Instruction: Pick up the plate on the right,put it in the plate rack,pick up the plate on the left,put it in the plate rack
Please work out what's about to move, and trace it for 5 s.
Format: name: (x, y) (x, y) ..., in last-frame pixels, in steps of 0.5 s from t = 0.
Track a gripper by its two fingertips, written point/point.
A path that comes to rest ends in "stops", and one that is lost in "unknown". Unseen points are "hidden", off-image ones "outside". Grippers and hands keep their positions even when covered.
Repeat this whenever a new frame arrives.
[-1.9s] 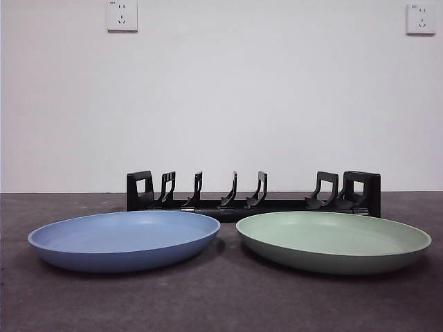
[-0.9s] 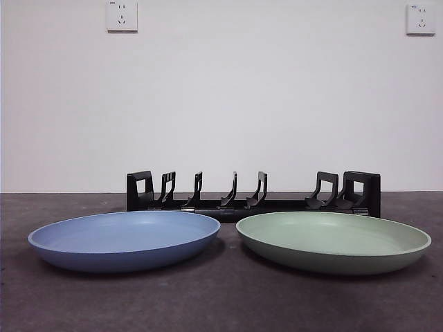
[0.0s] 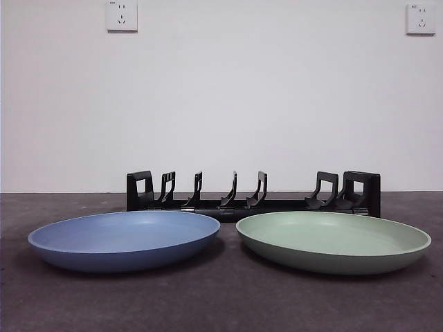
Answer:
green plate: (333, 242) (333, 242) (333, 242) (333, 242) (333, 242) (333, 242) (323, 241) (336, 237) (352, 161) (335, 69) (323, 48)
left gripper: outside outside outside outside outside outside outside outside outside (184, 33)/(197, 0) (230, 51)/(244, 2)
right gripper: outside outside (410, 37)/(442, 64) (370, 159)/(436, 189) (370, 211)/(431, 234) (373, 226)/(422, 241) (390, 236)/(401, 237) (403, 225)/(413, 226) (419, 148)/(429, 150) (411, 59)/(421, 62) (403, 39)/(414, 43)

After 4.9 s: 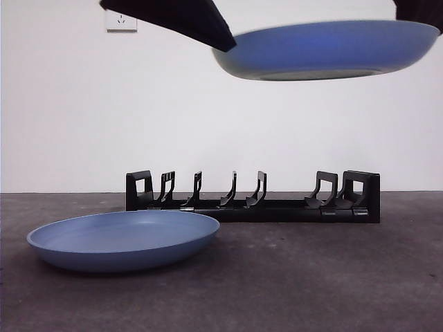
green plate: (326, 50) (313, 41) (309, 41) (298, 43) (263, 40) (222, 29) (187, 86) (193, 126) (189, 149) (188, 157) (190, 158)
left gripper: (230, 48)/(244, 0) (230, 62)/(247, 11) (229, 63)/(238, 29) (227, 64)/(230, 44) (226, 67)/(228, 50) outside (193, 63)/(194, 58) (200, 107)/(202, 103) (198, 134)/(199, 129) (189, 142)/(202, 138) outside
right gripper: (405, 40)/(416, 44) (394, 34)/(407, 39) (385, 21)/(409, 37) (371, 8)/(405, 37) (350, 0)/(382, 40) outside outside outside outside outside (343, 0)/(380, 19)

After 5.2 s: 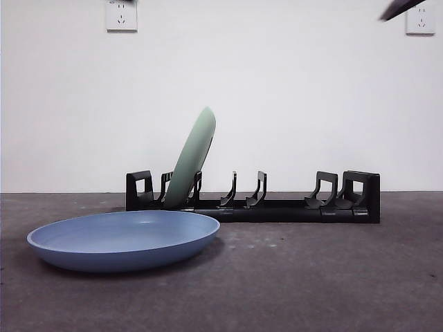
blue plate: (124, 240) (124, 240) (124, 240) (123, 240) (145, 225) (243, 84) (240, 50) (260, 56) (279, 47) (281, 37) (263, 92)
left gripper: outside outside outside outside outside (167, 3)/(190, 1) (179, 83)/(196, 40) (203, 70)/(210, 47) (228, 62)/(232, 46) outside (278, 76)/(279, 72)
right gripper: (343, 0)/(380, 19) (208, 135)/(254, 160) (183, 210)/(229, 226) (198, 232)/(216, 241) (233, 203)/(242, 205) (323, 75)/(332, 78) (331, 50)/(342, 56) (338, 37)/(357, 54) (332, 0)/(364, 29) outside outside

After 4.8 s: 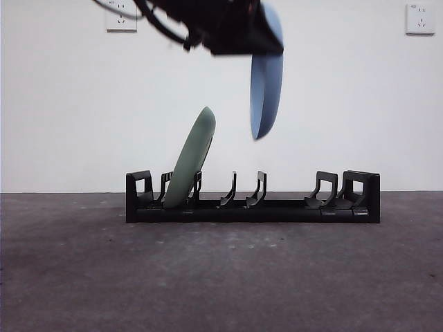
blue plate: (267, 71) (258, 118) (252, 155) (257, 157) stops
left gripper: (282, 54)/(283, 49) (273, 104)/(275, 99) (264, 143)/(269, 140) (254, 139)/(273, 136) (218, 57)/(237, 52) outside outside outside outside outside outside

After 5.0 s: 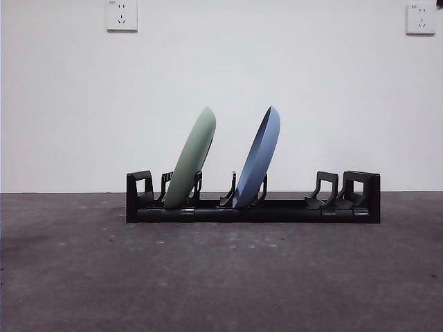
right gripper: (437, 6)/(440, 9) (396, 16)/(401, 19) outside outside outside outside outside outside outside outside outside

